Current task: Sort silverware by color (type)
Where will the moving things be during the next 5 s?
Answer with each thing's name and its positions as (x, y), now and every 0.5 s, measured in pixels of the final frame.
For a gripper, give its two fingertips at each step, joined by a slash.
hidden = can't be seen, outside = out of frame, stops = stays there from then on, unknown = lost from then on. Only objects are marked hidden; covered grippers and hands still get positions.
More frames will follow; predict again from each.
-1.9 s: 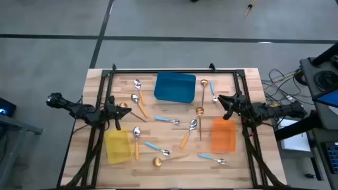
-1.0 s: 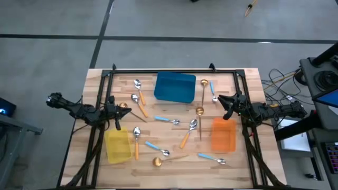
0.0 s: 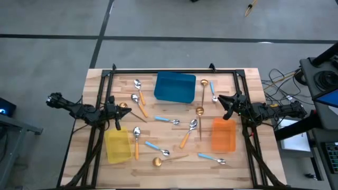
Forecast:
robot's left gripper: (132, 109)/(132, 109) (131, 109)/(131, 109) (131, 108)/(131, 108) (133, 112)/(133, 112) (132, 108)/(132, 108) (128, 102)/(128, 102) (131, 103)/(131, 103) (130, 101)/(130, 101) (131, 100)/(131, 100) (138, 103)/(138, 103) (140, 106)/(140, 106)
robot's right gripper: (216, 99)/(216, 98) (216, 99)/(216, 98) (215, 101)/(215, 100) (213, 105)/(214, 104) (213, 103)/(214, 103) (211, 103)/(212, 102) (208, 101)/(209, 100) (209, 97)/(210, 96) (204, 92)/(205, 91) (197, 87)/(198, 86) (188, 90)/(190, 89)

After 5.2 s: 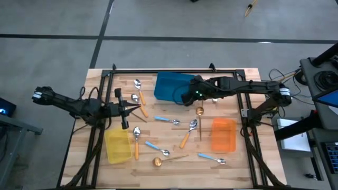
robot's right gripper: (189, 95)/(191, 94) (210, 105)/(212, 104) (205, 108)/(207, 107) (205, 107)/(207, 106) (202, 110)/(206, 107) (199, 109)/(205, 106) (196, 112)/(202, 109) (198, 114)/(204, 111) (197, 115)/(203, 112) (199, 117)/(205, 115) (199, 117)/(204, 115)

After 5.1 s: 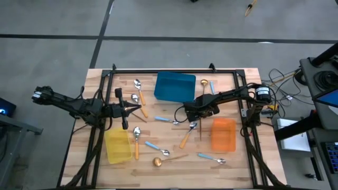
gold long-handled spoon: (200, 122) (201, 122) (201, 122) (200, 119) (198, 116) (189, 107) (184, 95) (178, 84) (174, 74) stops
robot's right gripper: (198, 117)/(204, 115) (198, 116)/(200, 116) (198, 116)/(199, 116) (198, 113)/(199, 113) (195, 110)/(195, 110) (185, 100)/(185, 99) (181, 83)/(181, 83) (177, 72)/(177, 72) (168, 69)/(168, 69) (170, 72)/(170, 71) (170, 73)/(170, 73)

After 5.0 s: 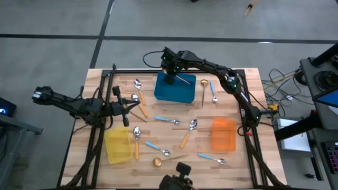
gold long-handled spoon: (175, 76) (176, 78) (177, 80) (177, 83) (176, 84) stops
robot's right gripper: (170, 73)/(170, 73) (172, 76)/(172, 76) (172, 77)/(172, 77) (172, 80)/(172, 80) (172, 81)/(172, 81) (171, 83)/(171, 83) (169, 84)/(170, 82) (171, 85)/(172, 84) (174, 90)/(175, 89) stops

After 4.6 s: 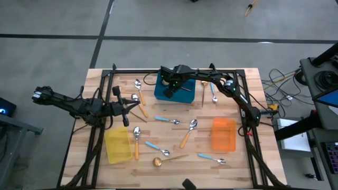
robot's left gripper: (141, 102)/(141, 102) (141, 102)/(141, 102) (141, 102)/(141, 102) (141, 102)/(141, 102) (141, 102)/(141, 102) (135, 88)/(135, 88) (143, 93)/(143, 93) (150, 87)/(150, 87) (156, 85)/(156, 85) (157, 84)/(157, 84) (158, 89)/(158, 89)
robot's right gripper: (174, 89)/(175, 89) (174, 91)/(175, 90) (176, 91)/(177, 91) (178, 88)/(179, 87) (177, 87)/(178, 86) (171, 76)/(172, 75) (179, 83)/(179, 82) (180, 89)/(180, 88) (175, 88)/(176, 87) (178, 85)/(179, 85) (178, 86)/(178, 85)

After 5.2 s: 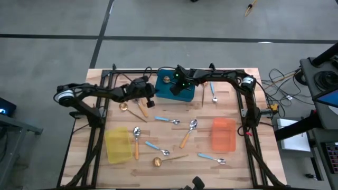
robot's left gripper: (159, 91)/(159, 91) (162, 90)/(162, 90) (161, 91)/(161, 91) (162, 91)/(162, 91) (162, 91)/(162, 91) (161, 87)/(161, 87) (156, 78)/(156, 78) (153, 75)/(153, 75) stops
robot's right gripper: (177, 86)/(178, 86) (179, 87)/(180, 87) (179, 87)/(180, 86) (180, 83)/(181, 82) (180, 83)/(181, 83) (175, 79)/(176, 79) (173, 78)/(174, 78) (164, 75)/(165, 75) (167, 79)/(168, 79) (174, 83)/(175, 82) (176, 83)/(177, 83)

